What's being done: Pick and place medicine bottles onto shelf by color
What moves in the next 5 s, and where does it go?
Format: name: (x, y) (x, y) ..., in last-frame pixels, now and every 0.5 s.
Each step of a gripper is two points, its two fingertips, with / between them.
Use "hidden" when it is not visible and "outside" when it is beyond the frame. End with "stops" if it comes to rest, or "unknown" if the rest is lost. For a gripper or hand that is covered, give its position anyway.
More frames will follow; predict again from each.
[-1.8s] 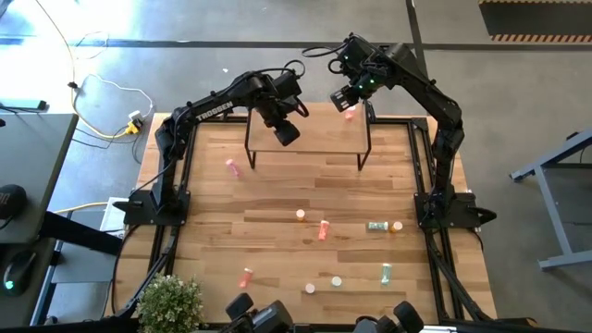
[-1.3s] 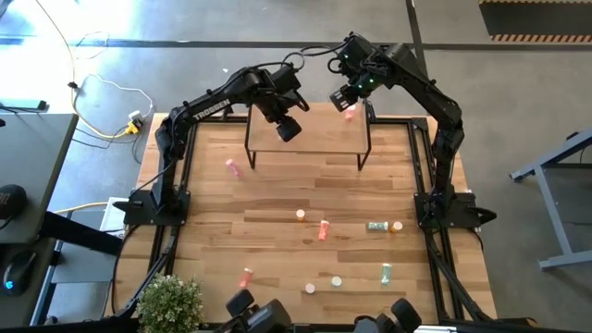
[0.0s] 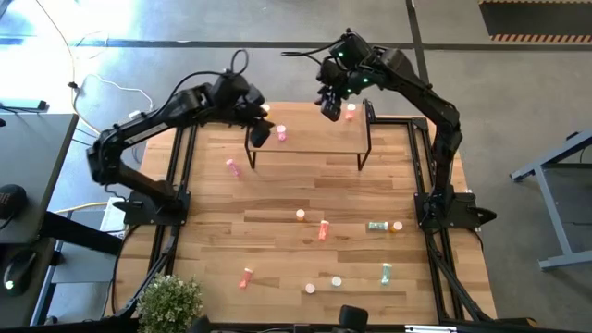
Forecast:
pink medicine bottle: (282, 133) (282, 133) (282, 133) (282, 133) (282, 133) (282, 133) (284, 130) (289, 120) (291, 117) stops
robot's left gripper: (267, 116)/(273, 124) (249, 102)/(255, 111) (243, 96)/(250, 105) stops
robot's right gripper: (315, 104)/(318, 95) (306, 114)/(309, 101) (287, 127)/(289, 114) (279, 134)/(282, 121) (279, 135)/(281, 123) (279, 135)/(281, 126) (280, 132)/(281, 126) (287, 117)/(289, 112) (289, 116)/(291, 111) (290, 116)/(292, 110) (288, 114)/(292, 105)

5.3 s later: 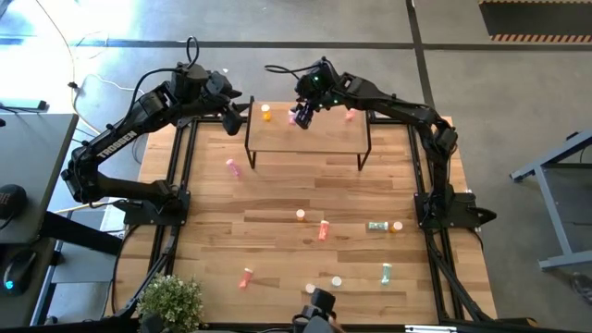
robot's left gripper: (242, 95)/(249, 105) (240, 94)/(247, 104) (240, 94)/(247, 104) (249, 106)/(255, 116) (255, 117)/(260, 128) stops
robot's right gripper: (291, 110)/(296, 102) (294, 133)/(298, 124) (313, 177)/(315, 167) (328, 208)/(329, 196) (358, 222)/(365, 215) (381, 242)/(391, 238) (385, 259)/(396, 258) (383, 270)/(394, 268) (382, 268)/(394, 267) (382, 269)/(392, 268) (384, 268)/(389, 268)

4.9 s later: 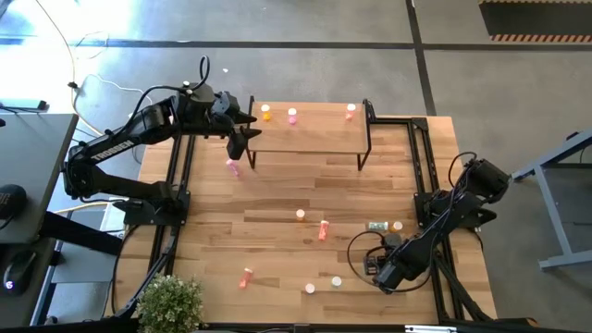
teal medicine bottle: hidden hidden (357, 240) (348, 190) (346, 152) (330, 131) (321, 122) (319, 117) stops
robot's left gripper: (257, 121)/(261, 131) (255, 116)/(260, 126) (255, 115)/(260, 125) (255, 112)/(260, 123) (256, 110)/(261, 121) (256, 110)/(261, 121) (258, 103)/(263, 115) (255, 98)/(261, 110) stops
robot's right gripper: (384, 268)/(389, 268) (372, 264)/(377, 264) (352, 235)/(355, 233) (342, 184)/(347, 182) (343, 145)/(349, 144) (325, 128)/(330, 126) (319, 119)/(323, 117) stops

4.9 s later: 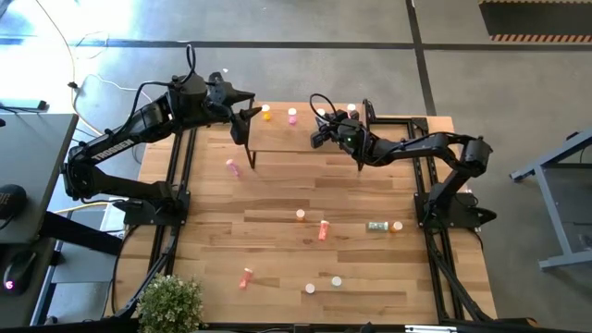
robot's left gripper: (255, 96)/(262, 107) (255, 96)/(262, 107) (255, 96)/(262, 108) (255, 112)/(260, 124) (258, 141)/(262, 150) (258, 143)/(263, 153) (263, 126)/(268, 136) (258, 116)/(264, 125) stops
robot's right gripper: (316, 118)/(323, 114) (316, 120)/(323, 116) (318, 126)/(325, 123) (333, 121)/(339, 118) (343, 131)/(348, 126) (363, 103)/(371, 98) (358, 80)/(365, 76) (357, 90)/(363, 85) (354, 100)/(358, 94) (353, 103)/(357, 98) (352, 106)/(355, 101)

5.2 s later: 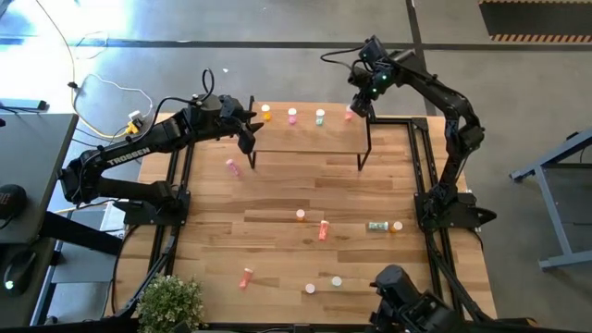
robot's left gripper: (257, 115)/(263, 123) (257, 115)/(263, 124) (257, 115)/(263, 124) (257, 115)/(263, 124) (257, 115)/(263, 124) (257, 115)/(263, 124) (257, 115)/(263, 125) (256, 117)/(262, 126) (255, 124)/(261, 132) (259, 133)/(264, 142) (258, 135)/(263, 144)
robot's right gripper: (351, 108)/(355, 102) (353, 107)/(356, 101) (352, 103)/(355, 98) (350, 108)/(353, 103) (348, 112)/(351, 106) (353, 110)/(356, 105) (357, 102)/(362, 97) (354, 139)/(359, 134) (345, 185)/(352, 182) (337, 218)/(347, 214) (325, 220)/(335, 221)

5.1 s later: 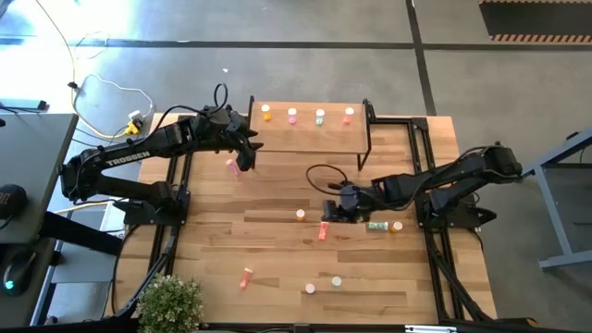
red medicine bottle: (323, 230) (323, 230) (323, 230) (323, 230) (324, 230) hidden hidden hidden (344, 154) (352, 138) (350, 135)
robot's right gripper: (322, 220)/(331, 221) (319, 204)/(330, 205) (320, 225)/(332, 226) (320, 227)/(331, 228) (321, 227)/(330, 228) (322, 225)/(328, 226) (322, 223)/(328, 224) (323, 189)/(328, 189) (342, 148)/(348, 147) (348, 133)/(354, 133) (348, 132)/(354, 132)

